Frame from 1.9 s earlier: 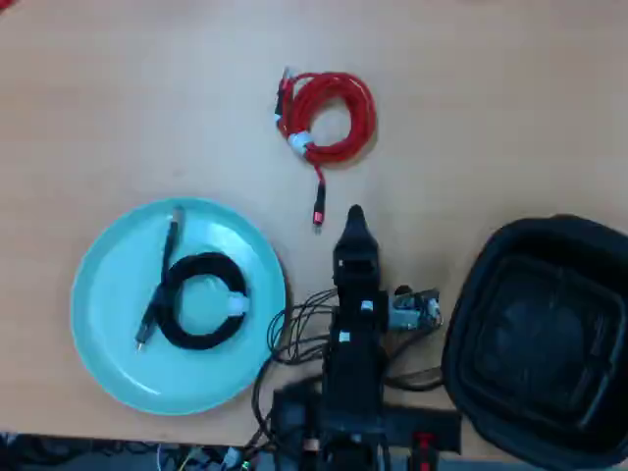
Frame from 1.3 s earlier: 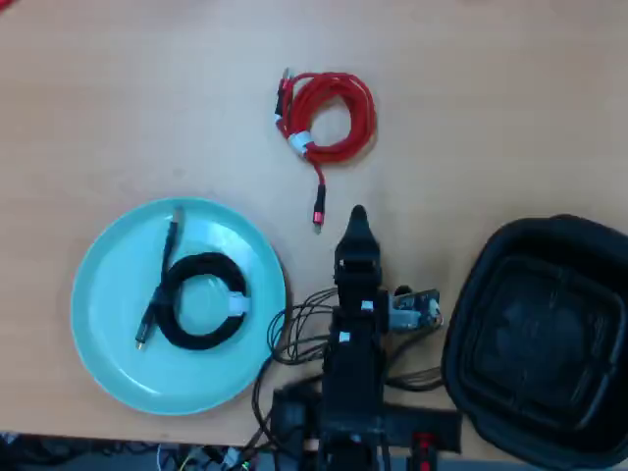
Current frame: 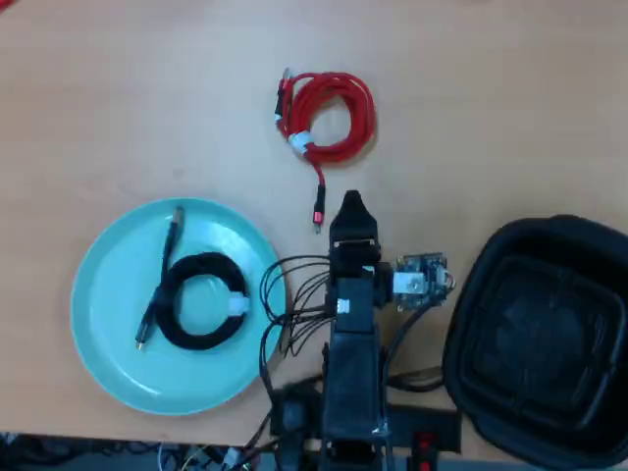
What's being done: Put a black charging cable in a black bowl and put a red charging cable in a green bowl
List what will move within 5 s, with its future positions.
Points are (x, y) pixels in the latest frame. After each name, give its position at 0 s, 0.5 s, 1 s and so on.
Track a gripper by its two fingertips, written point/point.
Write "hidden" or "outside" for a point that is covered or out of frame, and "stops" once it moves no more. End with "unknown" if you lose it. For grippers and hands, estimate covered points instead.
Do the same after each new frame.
gripper: (357, 198)/(359, 265) (332, 174)/(344, 244) (275, 211)/(324, 259) (219, 259)/(285, 282) (165, 315)/(233, 309) (166, 324)/(228, 316) (187, 314)/(247, 312) (202, 316)/(261, 315) (210, 321)/(267, 320) (241, 329)/(279, 326) (257, 327)/(264, 326)

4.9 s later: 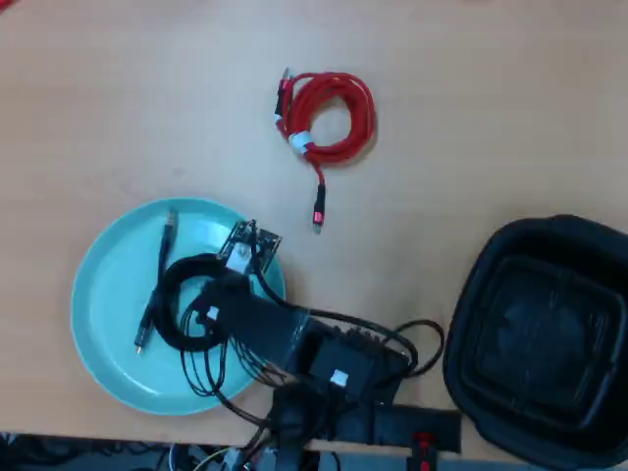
coiled black charging cable: (192, 295) (200, 295) (219, 280) (238, 264) (237, 236) (238, 202) (342, 162) (405, 171) (417, 173) (423, 207) (404, 200)
gripper: (253, 328)/(265, 326) (255, 316)/(261, 316) (265, 307)/(271, 308) (275, 286)/(281, 288) (277, 268)/(282, 271) (260, 227)/(265, 231) (353, 178)/(354, 183) (408, 206)/(408, 212) (411, 200)/(411, 205) (413, 239)/(412, 245) (401, 240)/(400, 246)

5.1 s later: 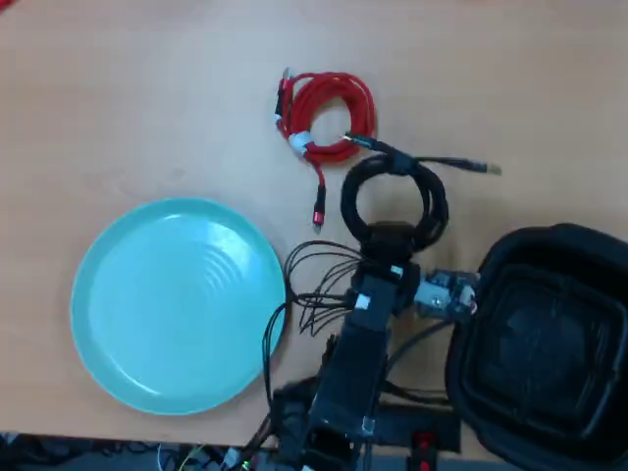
coiled black charging cable: (399, 196) (408, 179) (447, 143) (533, 198) (553, 267) (560, 323) (530, 342) (506, 344) (516, 341) (526, 342) (536, 343)
gripper: (397, 228)/(397, 233) (404, 204)/(404, 209) (449, 165)/(449, 170) (531, 223)/(529, 227) (563, 332)/(558, 335) (547, 336)/(541, 338) (518, 354)/(504, 358) (522, 352)/(504, 356) (541, 340)/(501, 349) (546, 325)/(498, 334) (539, 232)/(496, 261)

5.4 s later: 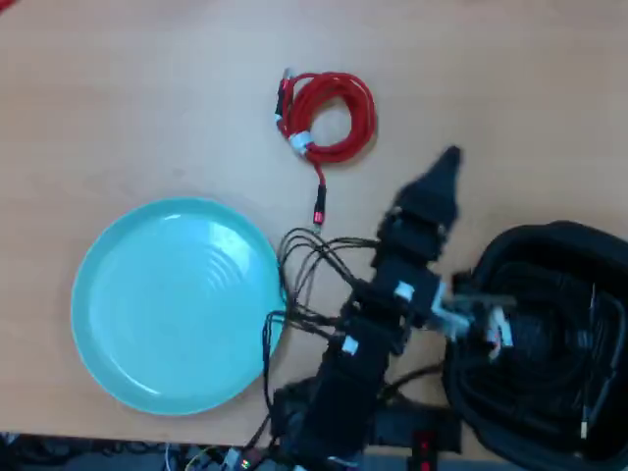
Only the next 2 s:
gripper: (439, 128)/(418, 174) (325, 145)/(324, 194) (299, 172)/(306, 220) (299, 134)/(304, 180) (285, 72)/(291, 123)

